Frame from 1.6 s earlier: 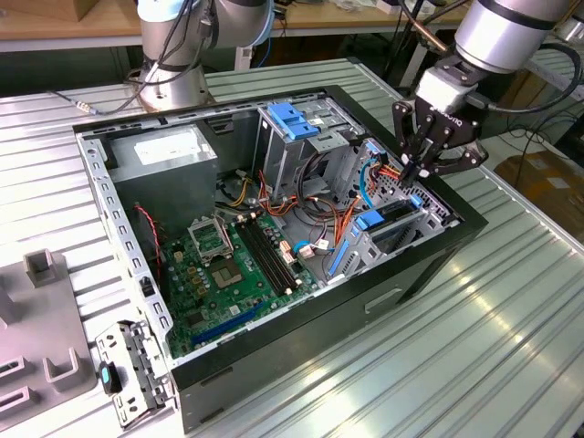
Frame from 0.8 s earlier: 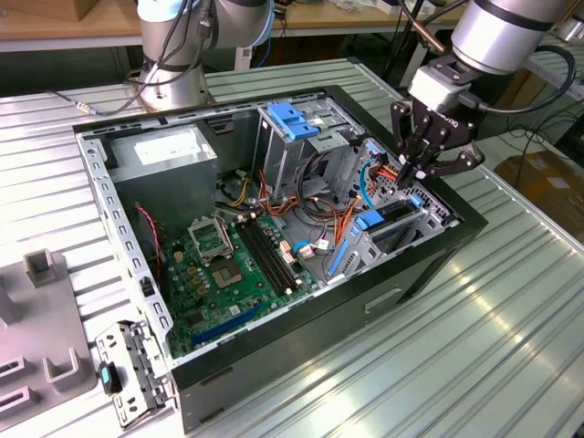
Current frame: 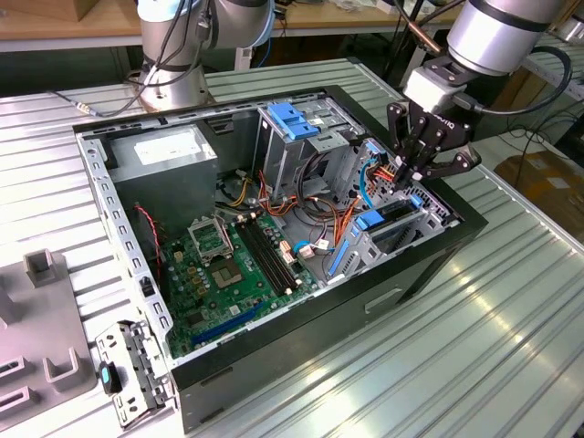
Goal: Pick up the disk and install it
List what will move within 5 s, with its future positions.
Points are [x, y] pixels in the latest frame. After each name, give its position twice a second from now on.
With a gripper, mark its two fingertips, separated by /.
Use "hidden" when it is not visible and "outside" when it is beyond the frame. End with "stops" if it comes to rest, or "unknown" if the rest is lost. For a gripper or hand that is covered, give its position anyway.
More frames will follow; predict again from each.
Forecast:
gripper: [401, 180]/[405, 183] [401, 180]/[405, 184] [401, 181]/[406, 184] [404, 183]/[408, 187] [407, 187]/[411, 191] [405, 190]/[409, 193] [404, 191]/[408, 195] [403, 191]/[407, 195] stops

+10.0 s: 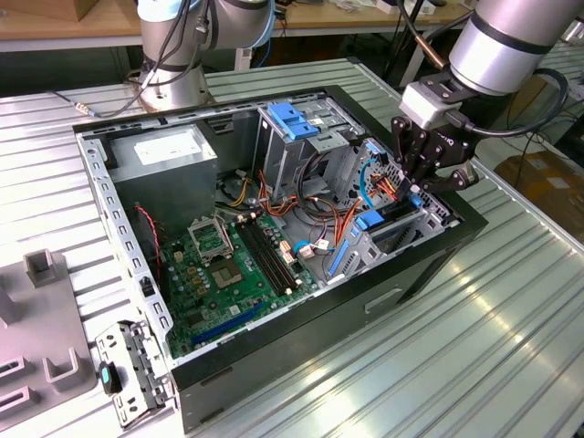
gripper: [404, 194]/[404, 195] [401, 196]/[401, 196] [400, 196]/[400, 197] [401, 194]/[402, 194] [408, 183]/[408, 183] [408, 181]/[408, 181] [409, 179]/[409, 179] [419, 159]/[419, 159] [409, 150]/[409, 150] [393, 144]/[393, 144] [387, 145]/[387, 145]

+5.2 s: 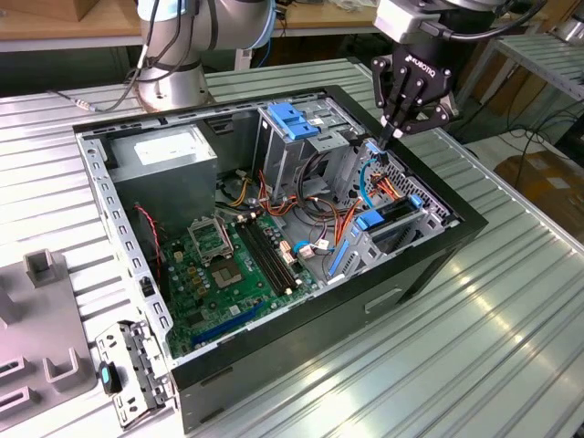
gripper: [387, 145]/[387, 145] [387, 145]/[387, 145] [389, 150]/[389, 150] [386, 150]/[387, 150] [385, 150]/[391, 155] [384, 150]/[392, 156] [382, 149]/[394, 158] [379, 147]/[391, 155] [377, 147]/[389, 155] [378, 148]/[390, 156] [380, 151]/[392, 158]

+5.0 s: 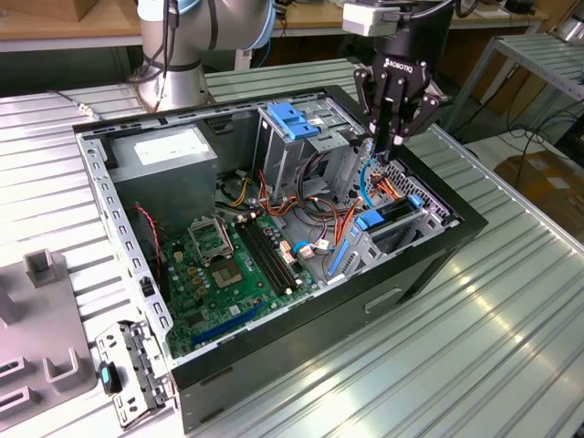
gripper: [380, 151]/[392, 158] [383, 155]/[396, 161] [383, 157]/[395, 162] [382, 158]/[394, 163] [388, 161]/[388, 161] [390, 163]/[390, 163] stops

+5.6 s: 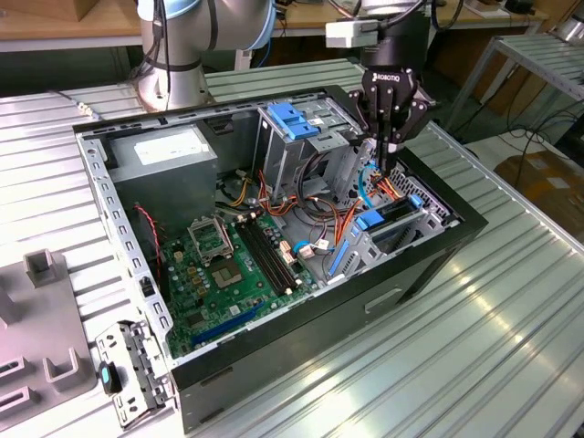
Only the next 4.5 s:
gripper: [384, 166]/[388, 167] [377, 164]/[380, 165] [382, 169]/[386, 171] [389, 176]/[392, 178] [395, 183]/[399, 185] [395, 183]/[399, 185] [395, 183]/[399, 185] [389, 181]/[393, 183] [380, 175]/[383, 178] [387, 185]/[390, 187]

